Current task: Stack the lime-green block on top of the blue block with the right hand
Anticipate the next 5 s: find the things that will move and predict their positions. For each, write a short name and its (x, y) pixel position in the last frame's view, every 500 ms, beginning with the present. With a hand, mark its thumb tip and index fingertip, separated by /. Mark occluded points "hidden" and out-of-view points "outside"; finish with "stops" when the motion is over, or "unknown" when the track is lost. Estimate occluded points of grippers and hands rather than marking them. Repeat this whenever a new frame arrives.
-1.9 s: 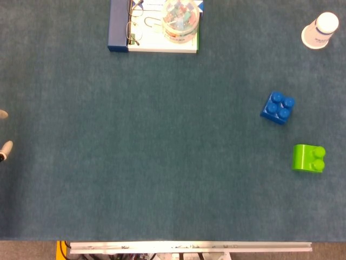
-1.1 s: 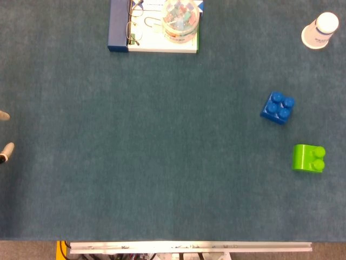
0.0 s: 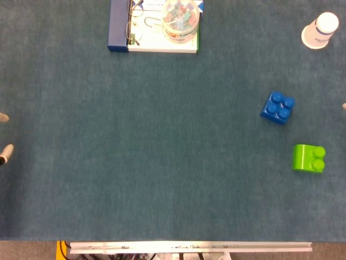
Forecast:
left robot hand: (12, 145)/(8, 120) (12, 146)/(9, 120) (11, 145)/(8, 120) (12, 146)/(8, 120) (14, 147)/(10, 121) (15, 148)/(12, 122) stops
right robot hand: (345, 149)/(343, 106) (337, 158)/(324, 114) (327, 162)/(311, 120) (327, 173)/(315, 127) (331, 175)/(327, 128) (325, 175)/(324, 128) (319, 176)/(318, 131) (317, 175)/(316, 133) (312, 175)/(311, 136) (309, 173)/(309, 139) (310, 171)/(309, 140)

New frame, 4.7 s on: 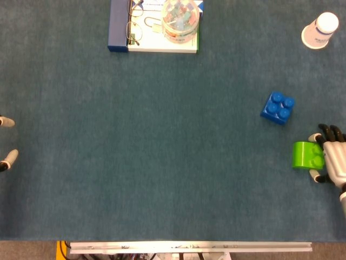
lime-green block: (309, 155) (307, 155) (309, 150) (311, 133) (307, 121) (305, 115) (309, 106) (309, 94) (296, 90) (288, 95) (285, 96)
left robot hand: (17, 151)/(14, 124) (17, 150)/(14, 124) (15, 150)/(13, 123) (15, 149)/(13, 123) (14, 148)/(11, 122) (5, 141)/(1, 115) (1, 133)/(0, 107) outside outside outside outside
right robot hand: (310, 171)/(309, 139) (309, 171)/(308, 141) (313, 165)/(309, 134) (314, 149)/(310, 117) (310, 136)/(305, 105) (312, 129)/(301, 98) (319, 116)/(301, 88) (319, 103)/(301, 76) (308, 99)/(286, 75) (301, 101)/(276, 81) (299, 100)/(273, 83)

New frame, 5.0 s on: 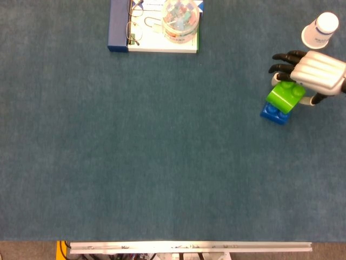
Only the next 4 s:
lime-green block: (285, 96) (280, 100) (282, 101) (280, 102) (280, 104) (281, 105) (281, 105) stops
right robot hand: (299, 100)/(273, 83) (294, 103)/(267, 87) (296, 104)/(269, 89) (294, 105)/(267, 90) (294, 106)/(266, 92) (294, 107)/(267, 94) (296, 107)/(268, 91) (303, 105)/(272, 74) (308, 104)/(274, 64)

